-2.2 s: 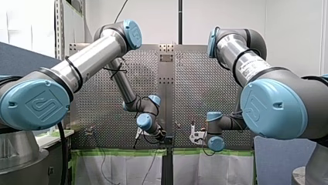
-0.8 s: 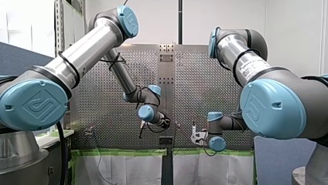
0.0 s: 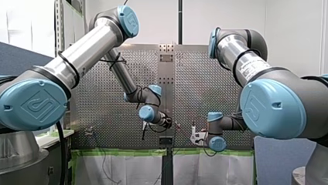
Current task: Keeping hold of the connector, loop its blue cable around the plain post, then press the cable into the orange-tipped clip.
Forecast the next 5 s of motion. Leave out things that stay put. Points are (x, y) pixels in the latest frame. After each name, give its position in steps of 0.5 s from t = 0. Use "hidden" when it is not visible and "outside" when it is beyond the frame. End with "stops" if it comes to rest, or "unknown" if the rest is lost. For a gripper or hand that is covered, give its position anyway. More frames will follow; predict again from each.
robot's left gripper: (171, 124) (172, 124) (167, 125) (162, 126) (158, 109) (160, 119) (157, 133) (155, 140) (155, 142) (156, 147) (159, 151)
robot's right gripper: (205, 134) (205, 134) (204, 134) (202, 135) (198, 135) (195, 135) (194, 135) (192, 134) stops

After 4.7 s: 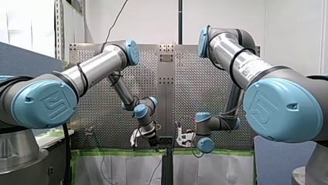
blue cable: (153, 173) (153, 173) (152, 173) (151, 173) (149, 173) (143, 172) (136, 171) (135, 167) (134, 162) (134, 157) (129, 157)
robot's left gripper: (157, 148) (158, 153) (160, 157) (162, 154) (160, 154) (155, 156) (151, 148) (150, 138) (156, 129) (152, 118) (152, 118)
robot's right gripper: (190, 134) (189, 134) (189, 134) (189, 134) (189, 134) (189, 135) (191, 135) (192, 135) (194, 135) (197, 134) (199, 133)

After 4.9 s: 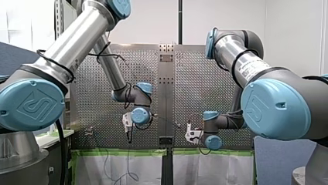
blue cable: (128, 156) (133, 161) (138, 164) (140, 162) (141, 164) (142, 165) (139, 163) (138, 162) (138, 161) (140, 162) (147, 166)
robot's left gripper: (150, 117) (153, 124) (158, 128) (160, 126) (162, 131) (160, 130) (158, 127) (156, 131) (154, 132) (154, 133) (161, 129)
robot's right gripper: (198, 133) (202, 133) (204, 132) (207, 132) (207, 132) (207, 129) (209, 126) (211, 123) stops

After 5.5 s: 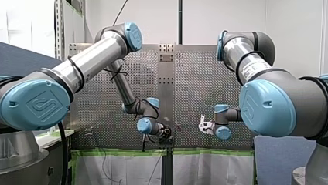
robot's left gripper: (171, 134) (177, 135) (173, 130) (171, 129) (163, 119) (156, 109) (149, 100) stops

